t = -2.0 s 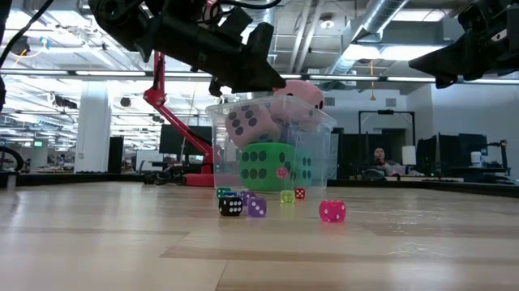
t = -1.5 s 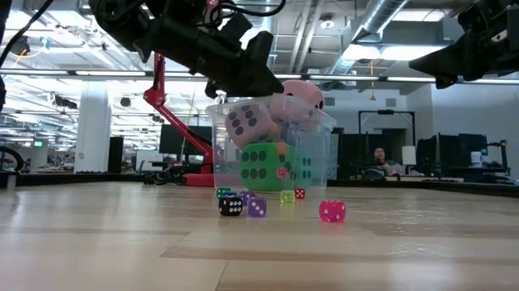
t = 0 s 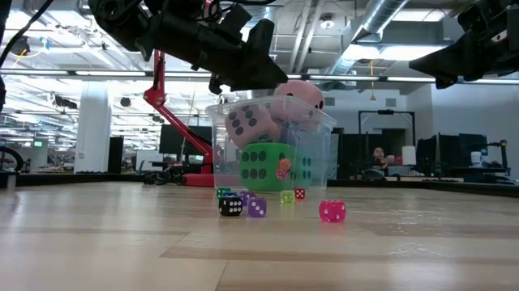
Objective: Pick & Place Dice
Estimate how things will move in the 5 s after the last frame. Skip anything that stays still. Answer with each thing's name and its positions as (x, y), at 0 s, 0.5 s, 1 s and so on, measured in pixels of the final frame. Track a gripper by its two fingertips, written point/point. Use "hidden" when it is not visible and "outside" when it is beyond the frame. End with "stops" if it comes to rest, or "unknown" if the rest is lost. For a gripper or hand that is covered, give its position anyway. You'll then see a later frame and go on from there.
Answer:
left gripper: (288, 79)/(282, 84) (292, 67)/(285, 74) (298, 45)/(287, 55) (302, 23)/(290, 35) (289, 47)/(279, 59) (276, 70)/(267, 84) (264, 90)/(256, 103) (208, 142)/(207, 148) (186, 179)/(195, 171) (202, 169)/(205, 168) (218, 158)/(214, 164)

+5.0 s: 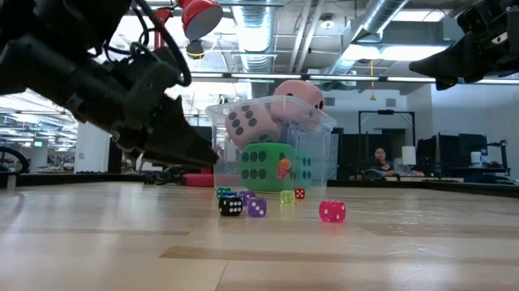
left gripper: (218, 158)/(214, 164) (221, 151)/(215, 158) (221, 155)/(216, 161) (223, 170)/(221, 172) (225, 184)/(226, 182) (226, 196)/(230, 191) stops

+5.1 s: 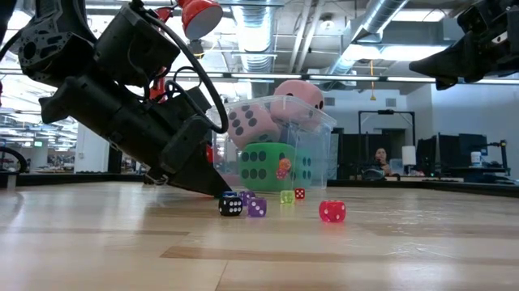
left gripper: (230, 195)/(231, 192) (238, 152)/(238, 151) (251, 78)/(249, 79) (248, 85)/(247, 86) (249, 87)/(246, 89) (250, 86)/(245, 90) (254, 60)/(249, 65) (249, 29)/(246, 37) (249, 23)/(246, 35) (250, 21)/(245, 42) (251, 19)/(243, 47)

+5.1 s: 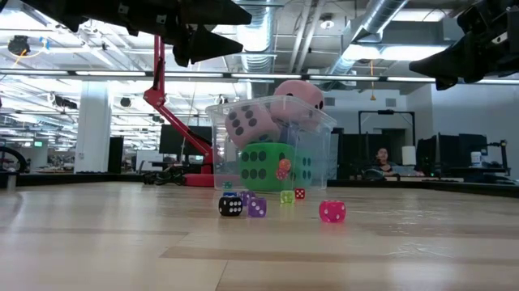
left gripper: (251, 19)/(243, 48) (249, 40)/(242, 68) (247, 62)/(241, 87) (247, 66)/(241, 91) (247, 66)/(241, 91) (247, 66)/(241, 91) (241, 110)/(237, 124) (234, 154)/(233, 157) (228, 197)/(229, 190) (227, 202)/(231, 193) (231, 202)/(237, 194)
right gripper: (409, 65)/(411, 67) (410, 66)/(413, 69) (412, 68)/(414, 70) (407, 73)/(410, 75) (401, 79)/(403, 82) (395, 86)/(397, 88) stops

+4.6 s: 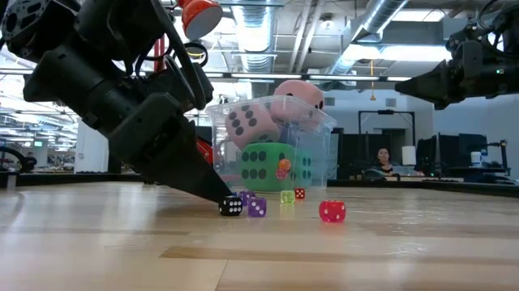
left gripper: (226, 203)/(232, 194) (233, 202)/(238, 194) (239, 201)/(244, 194) (242, 201)/(249, 194) (238, 201)/(244, 194) (223, 200)/(224, 193) (226, 194)/(231, 188) (231, 198)/(235, 192) (236, 201)/(239, 196) (237, 200)/(239, 197) (233, 195)/(234, 192)

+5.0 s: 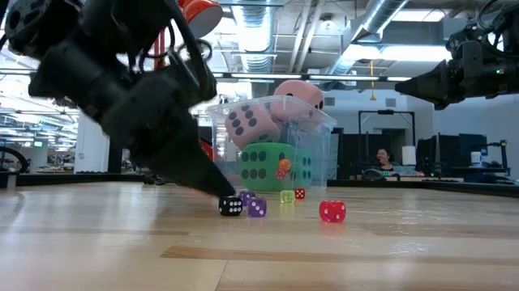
left gripper: (233, 195)/(234, 192) (264, 79)/(263, 81) (267, 82)/(264, 83) (269, 84)/(263, 89) (242, 48)/(237, 56) (221, 54)/(217, 61) (200, 61)/(197, 66) (183, 65)/(180, 69) (171, 65)/(168, 69) (158, 66)/(156, 69) (151, 66)/(149, 70)

